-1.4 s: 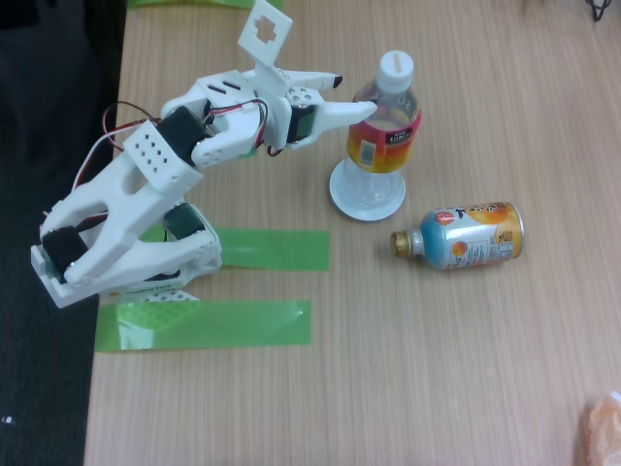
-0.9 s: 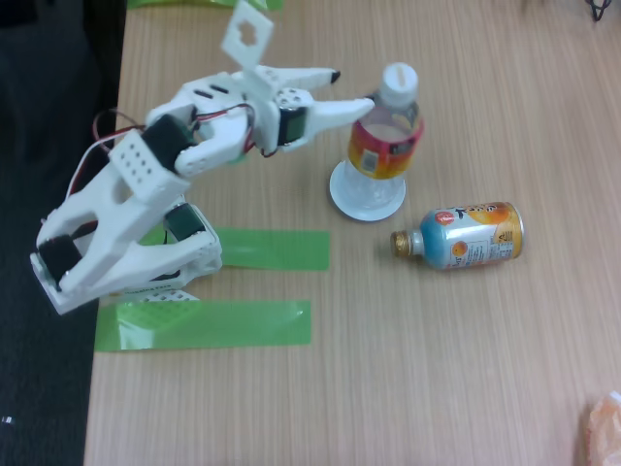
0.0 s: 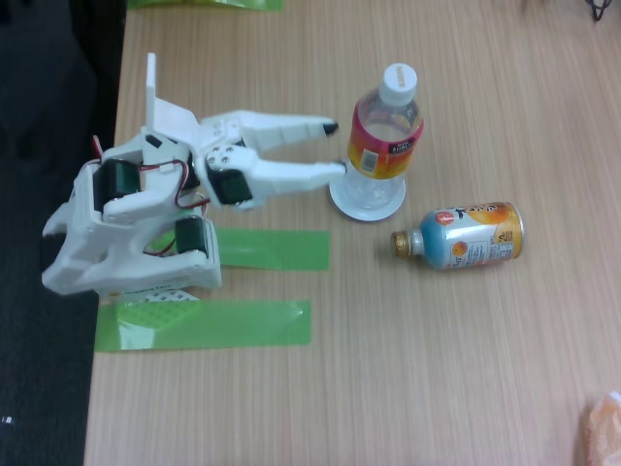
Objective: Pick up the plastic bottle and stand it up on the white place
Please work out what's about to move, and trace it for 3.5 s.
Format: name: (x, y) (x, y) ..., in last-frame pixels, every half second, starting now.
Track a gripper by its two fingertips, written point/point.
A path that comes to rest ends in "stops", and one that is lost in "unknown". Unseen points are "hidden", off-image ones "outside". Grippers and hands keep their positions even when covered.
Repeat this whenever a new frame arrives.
gripper: (340, 128)/(341, 140) (354, 247)/(348, 227) (318, 247)/(319, 197) (279, 207)/(286, 157) (256, 129)/(243, 86) (108, 123)/(106, 117) (55, 133)/(55, 130) (55, 133)/(55, 130)

